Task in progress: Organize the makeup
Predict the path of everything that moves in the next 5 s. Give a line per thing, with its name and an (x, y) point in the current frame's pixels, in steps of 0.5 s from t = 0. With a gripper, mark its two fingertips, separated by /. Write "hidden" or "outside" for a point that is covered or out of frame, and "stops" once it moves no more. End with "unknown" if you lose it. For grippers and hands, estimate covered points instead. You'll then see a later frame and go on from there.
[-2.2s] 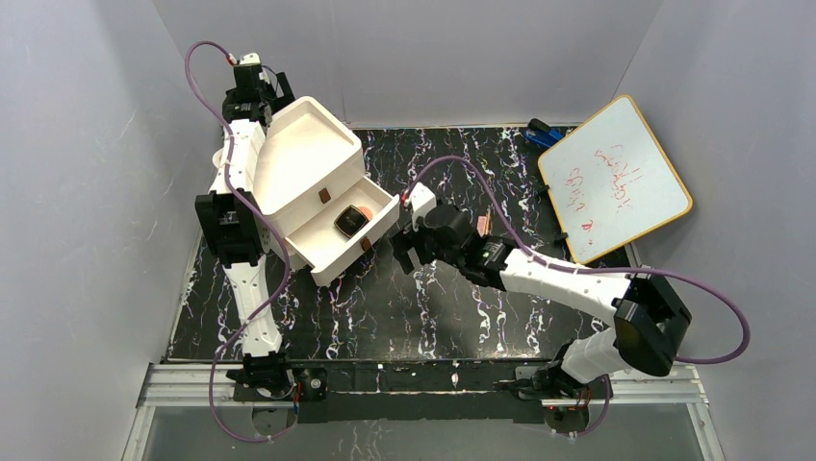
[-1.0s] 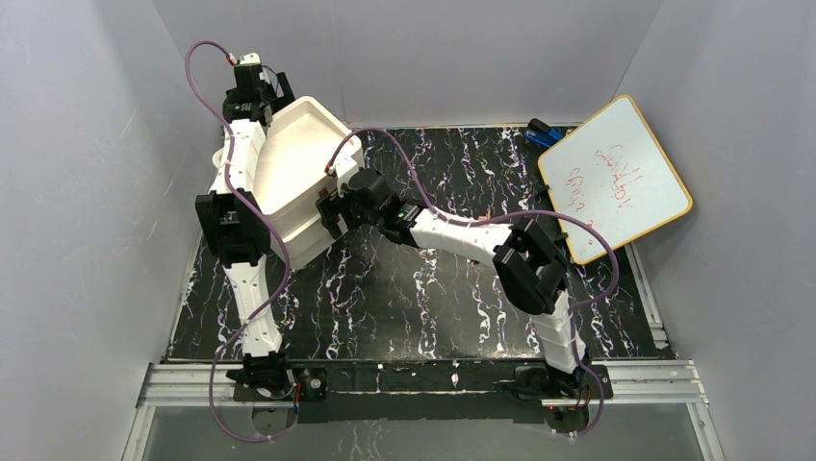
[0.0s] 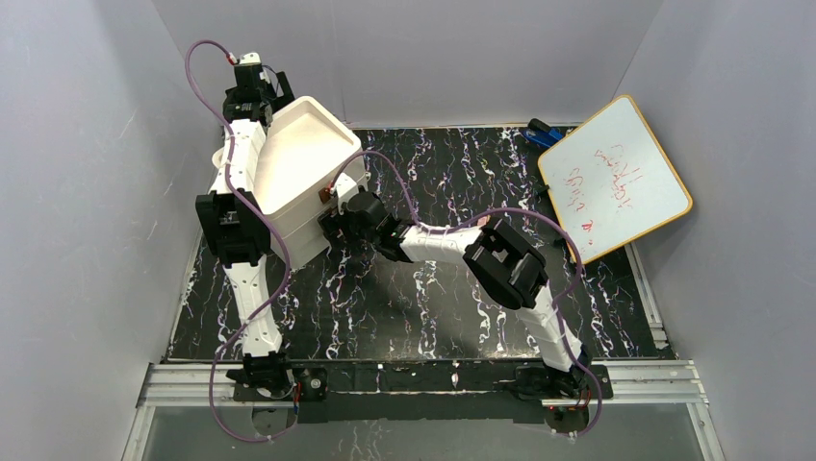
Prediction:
white bottom drawer: (318, 222) (318, 222) (320, 224) (346, 240) (357, 246) stops
robot's right gripper: (324, 232)/(350, 212) (329, 231)/(340, 223) (336, 230)/(336, 230) (373, 253)/(373, 253) (388, 263)/(414, 248) (451, 223)/(481, 222) (469, 239)/(487, 239) (472, 234)/(474, 234) (471, 234)/(474, 234) (430, 215)/(433, 214) (379, 207)/(381, 207)

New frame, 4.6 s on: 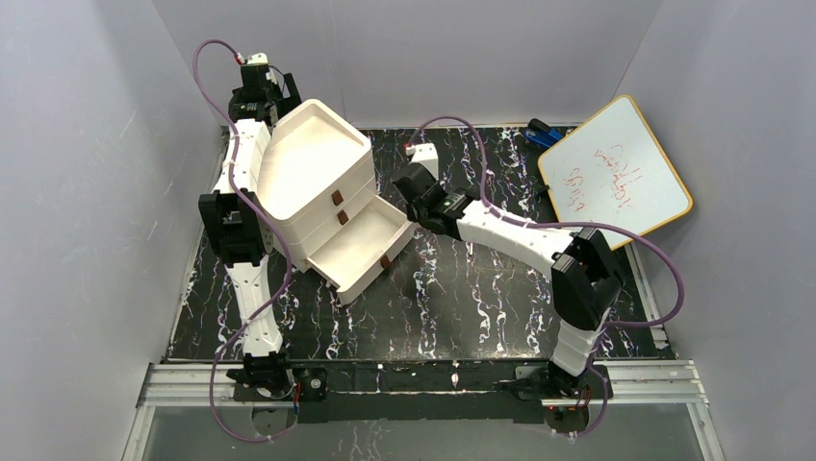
pink rectangular makeup stick: hidden hidden (363, 224) (363, 243) (353, 243) stops
thin orange makeup pencil: (472, 230) (472, 230) (472, 230) (472, 230) (472, 230) (472, 230) (472, 230) (472, 230) (474, 230) hidden (386, 219)
robot's right gripper: (416, 205)/(419, 205) (371, 212)/(374, 212) (361, 226)/(363, 228) (352, 229)/(369, 248) (361, 177)/(388, 200) (450, 203)/(480, 219) (465, 233)/(488, 239) (468, 235)/(480, 238) (473, 232)/(473, 232) (439, 208)/(439, 208) (374, 216)/(374, 216)

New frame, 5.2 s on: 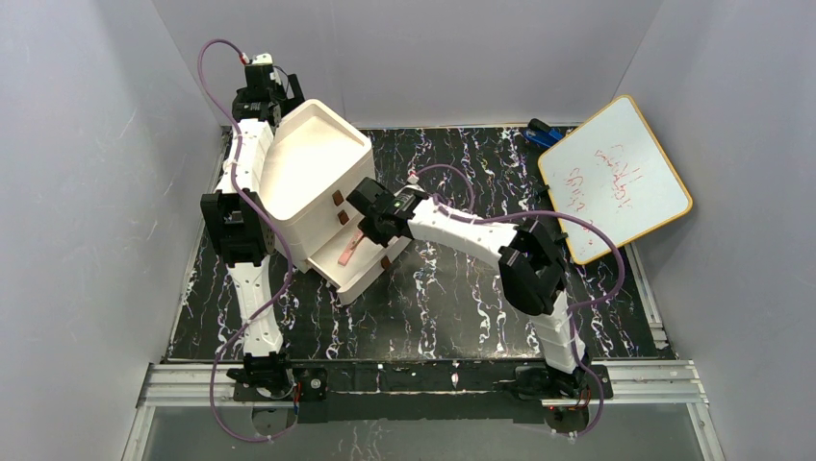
white bottom drawer: (361, 248) (361, 248) (361, 248) (361, 248) (361, 248) (348, 240) (324, 226) (318, 222) stops
thin orange makeup pencil: (369, 229) (361, 246) (360, 247) (360, 247) (360, 247) (348, 241) hidden hidden hidden hidden hidden
robot's left gripper: (272, 117)/(303, 106) (272, 117)/(303, 106) (272, 117)/(303, 106) (271, 117)/(303, 106) (272, 117)/(303, 106) (271, 117)/(303, 106) (265, 115)/(297, 104) (238, 121)/(268, 107) (198, 26)/(236, 12) outside (232, 12)/(266, 6)
robot's right gripper: (368, 232)/(368, 232) (357, 244)/(365, 251) (348, 219)/(370, 235) (367, 222)/(400, 215) (408, 285)/(435, 264) (366, 266)/(391, 244) (325, 239)/(348, 216) (349, 248)/(370, 220) (379, 234)/(406, 204) (396, 222)/(427, 193) (406, 212)/(441, 188)

